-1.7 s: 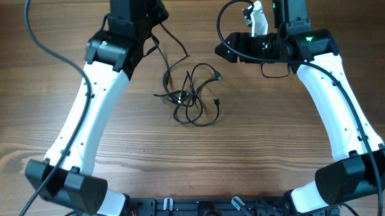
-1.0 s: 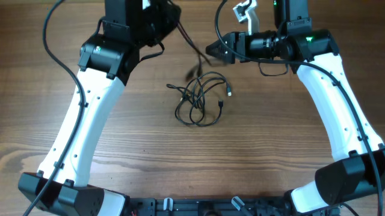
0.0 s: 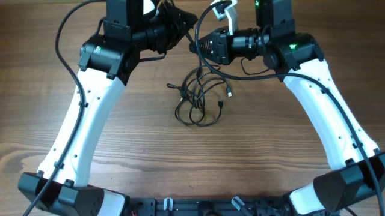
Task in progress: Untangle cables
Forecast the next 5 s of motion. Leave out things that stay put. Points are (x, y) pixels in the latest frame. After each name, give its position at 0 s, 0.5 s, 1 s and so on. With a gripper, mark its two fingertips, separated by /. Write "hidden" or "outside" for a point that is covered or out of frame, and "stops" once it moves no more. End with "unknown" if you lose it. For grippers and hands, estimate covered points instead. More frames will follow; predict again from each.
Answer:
black USB cable: (195, 51) (194, 51) (200, 51) (228, 53) (334, 61) (376, 87) (364, 133) (351, 133) (346, 129) stops
robot's left gripper: (192, 23)/(196, 19) (180, 20)/(190, 6) (191, 18)/(199, 3) (184, 29)/(196, 12) (177, 32)/(191, 16) (177, 33)/(190, 18) (177, 36)/(190, 20) (177, 38)/(190, 22) (168, 47)/(185, 35) (158, 89)/(175, 80) (177, 92)/(184, 87)
robot's right gripper: (191, 48)/(193, 46) (189, 48)/(196, 44) (181, 49)/(184, 47) outside outside outside outside outside (313, 47)/(333, 65) (276, 42)/(299, 55) (276, 42)/(299, 56)

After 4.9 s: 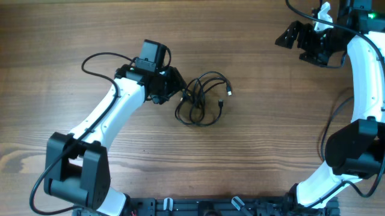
black cable: (199, 103) (192, 91) (185, 79) (182, 79) (170, 77) (170, 77) (174, 77) (173, 76) (180, 83) (223, 70) (237, 67)
black cable with silver plugs: (197, 92) (194, 74) (190, 55) (184, 51) (167, 54) (167, 53) (171, 51) (171, 51) (170, 67) (176, 57) (176, 61)
robot's left gripper: (172, 93)/(185, 84) (182, 82)/(182, 82) (181, 45)/(181, 45) (175, 26)/(175, 26) (146, 38)/(146, 37) (155, 23)/(155, 23) (158, 24)/(158, 24) (158, 25)/(158, 25) (154, 37)/(154, 36) (143, 44)/(143, 44) (137, 56)/(137, 56)
robot's right gripper: (276, 42)/(299, 56) (277, 43)/(299, 56) (272, 43)/(295, 56) (249, 47)/(273, 56) (190, 66)/(214, 66) (187, 67)/(202, 75) (183, 72)/(196, 85) (179, 71)/(189, 86) (192, 86)/(192, 86) (247, 66)/(247, 66) (264, 60)/(264, 60)

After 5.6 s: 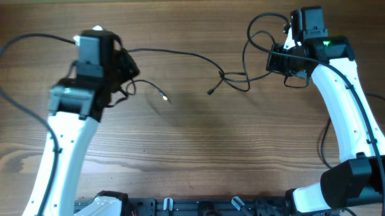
black cable: (245, 67) (229, 60) (230, 67) (235, 76) (280, 47) (341, 52) (356, 70) (351, 77) stops
black cable with silver plugs: (167, 66) (131, 32) (107, 49) (86, 79) (137, 102) (163, 107) (175, 106) (177, 105) (177, 106) (177, 107) (173, 112)
robot's left gripper: (125, 62)/(125, 62) (43, 7)/(43, 7) (5, 5)/(5, 5) (49, 35)/(49, 34) (138, 67)/(138, 67) (179, 77)/(180, 77) (190, 79)/(191, 79) (179, 80)/(205, 72) (125, 66)/(146, 44) (103, 72)/(121, 47) (103, 72)/(121, 47)
robot's right gripper: (274, 64)/(274, 64) (264, 63)/(265, 63) (256, 68)/(256, 68) (257, 70)/(257, 70) (297, 31)/(297, 31) outside (380, 47)/outside (334, 24)/(354, 48) (232, 52)/(258, 60) (171, 94)/(196, 90) (173, 106)/(188, 104)

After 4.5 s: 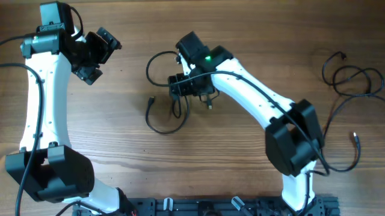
black cable with silver plugs: (177, 107) (173, 112) (168, 118) (202, 51) (337, 7) (350, 31) (353, 36) (354, 35) hidden (354, 35) (354, 35)
robot's right gripper: (171, 94)/(196, 90) (173, 106)/(188, 104) (183, 103)/(187, 102) (236, 8)/(237, 8) outside (376, 23)/outside outside (283, 30)/(316, 36) (279, 39)/(312, 49) (269, 62)/(305, 51) (261, 114)/(294, 101)

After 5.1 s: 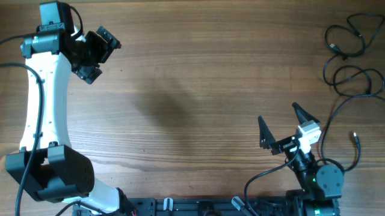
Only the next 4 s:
robot's left gripper: (102, 71)/(121, 46) (102, 71)/(121, 46) (99, 71)/(117, 47) (87, 65)/(110, 43) (96, 96)/(122, 88) (94, 113)/(122, 107) (96, 118)/(124, 111) (96, 118)/(124, 111) unknown

